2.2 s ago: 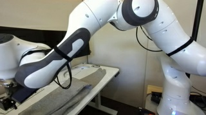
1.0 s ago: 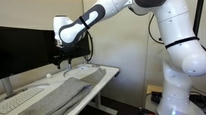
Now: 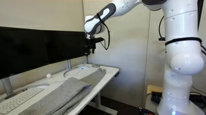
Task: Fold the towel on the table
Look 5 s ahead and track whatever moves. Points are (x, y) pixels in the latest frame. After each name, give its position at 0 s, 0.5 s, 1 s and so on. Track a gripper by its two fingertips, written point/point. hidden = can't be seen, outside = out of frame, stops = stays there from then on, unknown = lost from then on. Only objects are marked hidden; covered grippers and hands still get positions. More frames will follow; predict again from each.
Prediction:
gripper: (93, 54)/(87, 56) (100, 51)/(96, 54) (100, 51)/(95, 53) (102, 55)/(97, 58) (105, 56)/(100, 58) (106, 55)/(101, 57) (108, 55)/(103, 56) (109, 57)/(105, 58) (108, 59)/(104, 60) (107, 61)/(103, 63) (104, 63)/(100, 65)

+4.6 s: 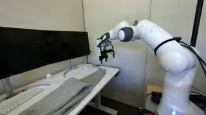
gripper: (106, 62)/(102, 64) (104, 63)/(100, 65) (106, 64)/(102, 66) (106, 68)/(102, 69) (105, 70)/(101, 71) (105, 70)/(101, 72) (106, 71)/(101, 73) (104, 72)/(102, 73) (103, 72)/(102, 72) (101, 72)/(100, 73) (96, 74)/(95, 74)

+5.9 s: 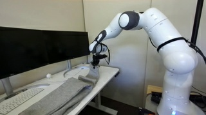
grey towel: (68, 93) (68, 93) (68, 93) (67, 92) (67, 92) (66, 93) (64, 92) (62, 92) (61, 94) (61, 97) (61, 98)
gripper: (95, 68)/(94, 69) (94, 65)/(93, 66) (89, 66)/(88, 66) (88, 66)/(88, 67) (89, 67)/(88, 67) (82, 68)/(81, 69) (68, 64)/(67, 65) (55, 66)/(54, 67) (43, 77)/(42, 79) (43, 92)/(42, 94) (43, 104)/(43, 106)

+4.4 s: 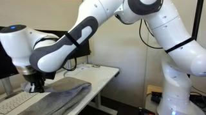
gripper: (43, 89)/(42, 92) (43, 102)/(43, 104) (43, 108)/(42, 110) (42, 108)/(42, 112) (41, 104)/outside (36, 97)/(31, 112) (33, 81)/(26, 94) (41, 67)/(33, 78) (54, 59)/(46, 67) (68, 55)/(60, 61) (75, 54)/(67, 60)

